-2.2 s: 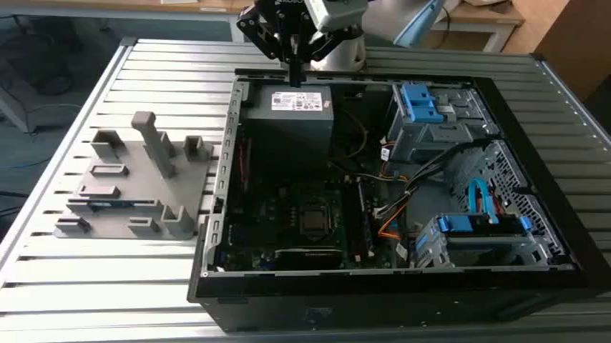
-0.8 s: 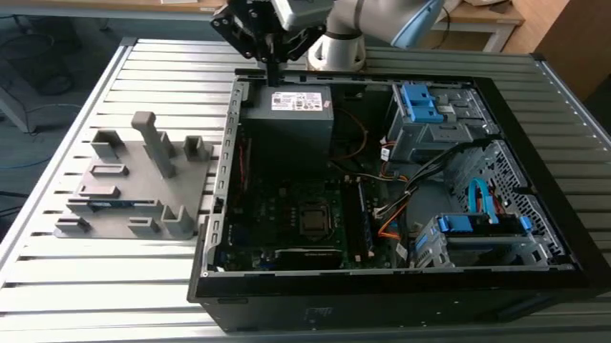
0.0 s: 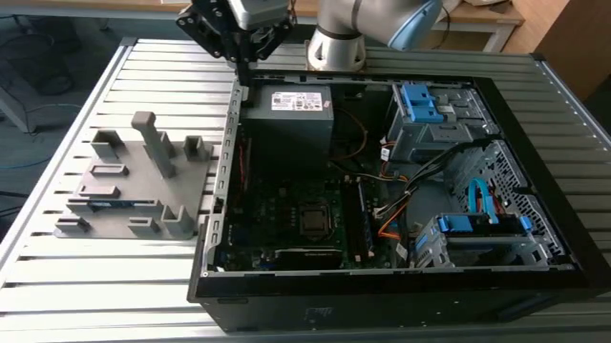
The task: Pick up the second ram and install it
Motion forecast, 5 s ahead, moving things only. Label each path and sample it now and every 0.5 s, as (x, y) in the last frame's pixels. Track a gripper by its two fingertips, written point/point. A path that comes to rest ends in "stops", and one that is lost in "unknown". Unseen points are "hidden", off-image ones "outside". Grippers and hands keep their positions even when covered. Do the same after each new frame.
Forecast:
gripper: (249, 82)/(249, 82) (232, 82)/(232, 82) (218, 82)/(218, 82) (207, 82)/(207, 82) (192, 82)/(191, 82) (178, 83)/(178, 83) (169, 86)/(169, 86) (161, 92)/(161, 92) (150, 96)/(150, 96) (136, 99)/(136, 99) (126, 104)/(126, 104)

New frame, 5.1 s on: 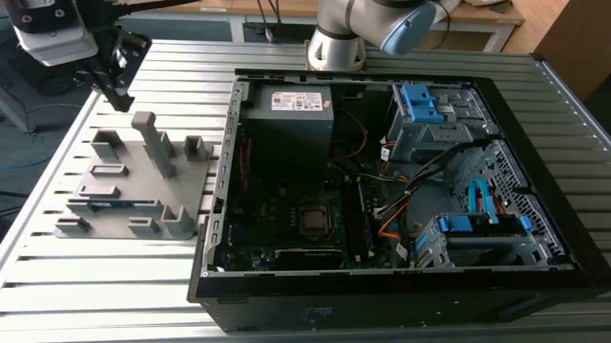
gripper: (125, 105)/(125, 105) (121, 114)/(121, 114) (112, 120)/(112, 120) (106, 126)/(106, 126) (102, 131)/(102, 131) (101, 135)/(101, 135) (102, 140)/(102, 140) (104, 144)/(104, 144) (106, 148)/(105, 148) (107, 153)/(107, 153) (108, 157)/(107, 157)

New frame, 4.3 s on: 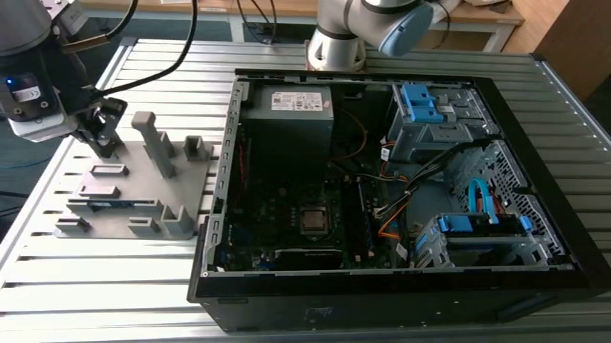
gripper: (106, 151)/(106, 151) (107, 155)/(107, 155) (108, 159)/(108, 159) (110, 163)/(110, 163) (112, 167)/(112, 167) (109, 171)/(109, 171) (107, 176)/(107, 176) (109, 179)/(109, 179) (111, 183)/(111, 183) (113, 186)/(113, 186) (113, 191)/(113, 191)

